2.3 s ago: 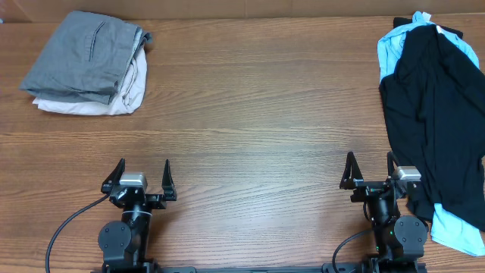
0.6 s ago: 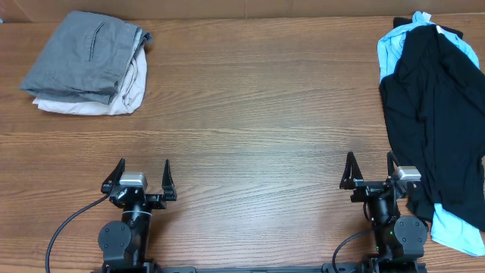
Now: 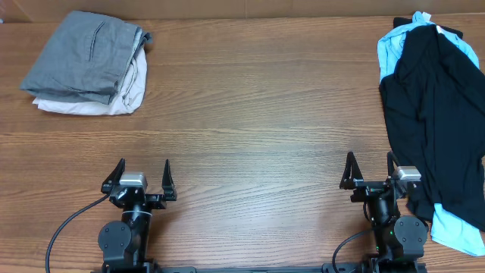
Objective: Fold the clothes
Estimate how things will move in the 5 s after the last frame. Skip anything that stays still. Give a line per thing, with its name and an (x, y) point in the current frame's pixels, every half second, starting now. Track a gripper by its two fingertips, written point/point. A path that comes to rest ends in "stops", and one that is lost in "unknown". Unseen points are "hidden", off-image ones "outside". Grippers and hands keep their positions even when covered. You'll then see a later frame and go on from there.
robot's left gripper: (125, 161)/(166, 161) (125, 161)/(166, 161) (124, 161)/(165, 161) (123, 161)/(165, 160) (122, 161)/(163, 160) (118, 158)/(160, 156) (100, 152)/(149, 150) (97, 114)/(147, 112) (120, 102)/(161, 98) (134, 107)/(170, 102) (135, 102)/(171, 97)
robot's right gripper: (350, 153)/(388, 153) (350, 153)/(388, 153) (350, 153)/(388, 153) (351, 153)/(390, 153) (357, 149)/(397, 150) (358, 148)/(398, 147) (361, 147)/(405, 140) (362, 110)/(407, 108) (351, 70)/(390, 74) (417, 81)/(446, 96) (421, 95)/(442, 107)

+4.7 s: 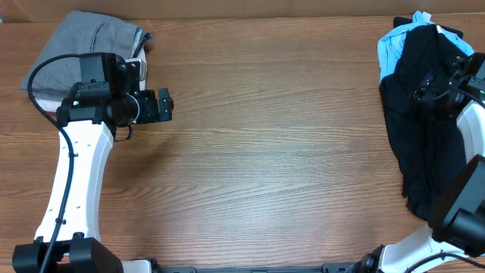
black t-shirt: (437, 121) (437, 121) (437, 121) (436, 122) (393, 132) (348, 142) (319, 147) (291, 151) (286, 151) stops
robot's left gripper: (135, 108)/(171, 103) (134, 100)/(170, 95) (133, 95)/(169, 90) (119, 78)/(154, 72) (57, 76)/(93, 61) (38, 85)/(76, 66) (40, 84)/(79, 65) (134, 59)/(174, 62) (184, 76)/(215, 84) (177, 80)/(210, 89) (170, 82)/(203, 90)
robot's right gripper: (422, 87)/(448, 101) (419, 102)/(435, 111) (426, 106)/(428, 108) (424, 77)/(424, 77) (258, 84)/(258, 84) (172, 165)/(178, 159) (252, 103)/(278, 96) (319, 87)/(345, 91) (358, 87)/(378, 96) (363, 89)/(378, 100) (363, 94)/(370, 100)

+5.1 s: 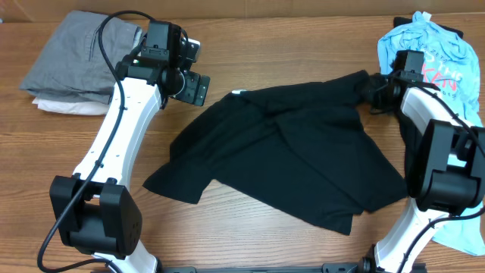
black t-shirt: (286, 150) (288, 146) (285, 140) (277, 133) (278, 133) (279, 133) (280, 134) (280, 134) (276, 132) (258, 121) (251, 121)
robot's left gripper: (169, 81)/(202, 90) (147, 67)/(182, 72) (112, 58)/(148, 59) (91, 55)/(130, 54) (133, 50)/(170, 55) (208, 64)/(238, 83) (245, 68)/(266, 87) (245, 75)/(260, 89) (250, 79)/(251, 79) (171, 29)/(181, 32) (129, 63)/(164, 67)
robot's right gripper: (366, 91)/(367, 92) (352, 25)/(352, 25) outside outside outside (315, 17)/(345, 29) (378, 31)/(408, 52) (380, 34)/(410, 55) (380, 35)/(410, 56) (378, 41)/(409, 62) (368, 76)/(399, 95)

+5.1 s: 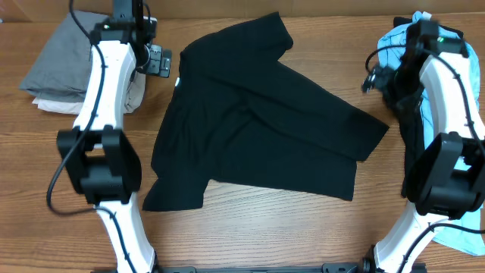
black t-shirt: (249, 121) (249, 121) (249, 119) (260, 117) (279, 114) (279, 114) (279, 114) (279, 114) (255, 114) (236, 114) (236, 114)
robot's left gripper: (129, 63)/(165, 68) (141, 52)/(181, 60) (141, 52)/(181, 60) (141, 49)/(181, 57) (141, 50)/(181, 57) (148, 55)/(185, 62) (191, 77)/(219, 84) (194, 84)/(221, 92) (150, 96)/(181, 99) (145, 78)/(177, 80) (112, 12)/(161, 16)
robot's right gripper: (365, 93)/(395, 111) (366, 118)/(386, 132) (378, 118)/(378, 118) (396, 65)/(396, 65) (401, 35)/(415, 44) (389, 42)/(418, 62) (387, 43)/(417, 64) (383, 43)/(412, 63) (376, 52)/(405, 72) (377, 48)/(407, 67) (413, 39)/(458, 55)

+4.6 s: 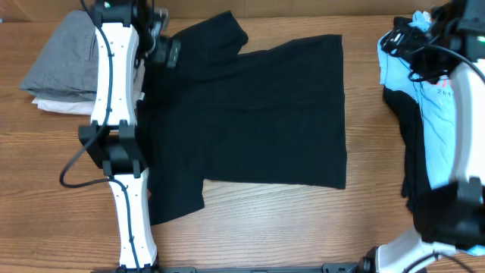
black t-shirt: (236, 114) (236, 114) (236, 114) (236, 114) (236, 114) (236, 114) (236, 114) (236, 114) (238, 109) (244, 112) (248, 112)
robot's left gripper: (144, 57)/(179, 61) (101, 9)/(154, 11) (78, 104)/(134, 87) (118, 187)/(149, 158) (140, 219)/(157, 189) (151, 200)/(168, 185) (164, 208)/(181, 200) (177, 205)/(177, 205) (170, 171)/(170, 171) (160, 176)/(160, 176) (153, 175)/(153, 175)
robot's right gripper: (383, 43)/(415, 63) (415, 54)/(461, 70) (424, 121)/(466, 154) (374, 140)/(406, 168) (338, 156)/(364, 176) (322, 166)/(348, 184) (322, 164)/(347, 183) (321, 174)/(346, 192) (327, 176)/(343, 188) (347, 192)/(347, 192) (366, 186)/(366, 186)

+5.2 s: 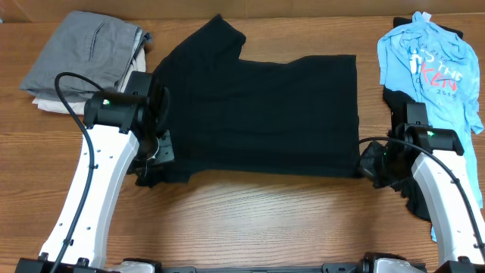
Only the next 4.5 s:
robot's left gripper: (155, 165)/(155, 165) (153, 139)/(153, 139) (156, 126)/(156, 125) (141, 114)/(163, 106) (121, 105)/(159, 96) (123, 25)/(171, 25) (171, 17)/(206, 19) (192, 37)/(223, 41) (203, 28)/(233, 33) (216, 35)/(231, 38)
robot's right gripper: (366, 174)/(366, 174) (363, 139)/(363, 139) (354, 122)/(354, 122) (345, 115)/(359, 123) (344, 109)/(367, 122) (371, 41)/(407, 52) (356, 35)/(388, 43) (343, 47)/(371, 54) (333, 53)/(361, 58) (333, 52)/(361, 58)

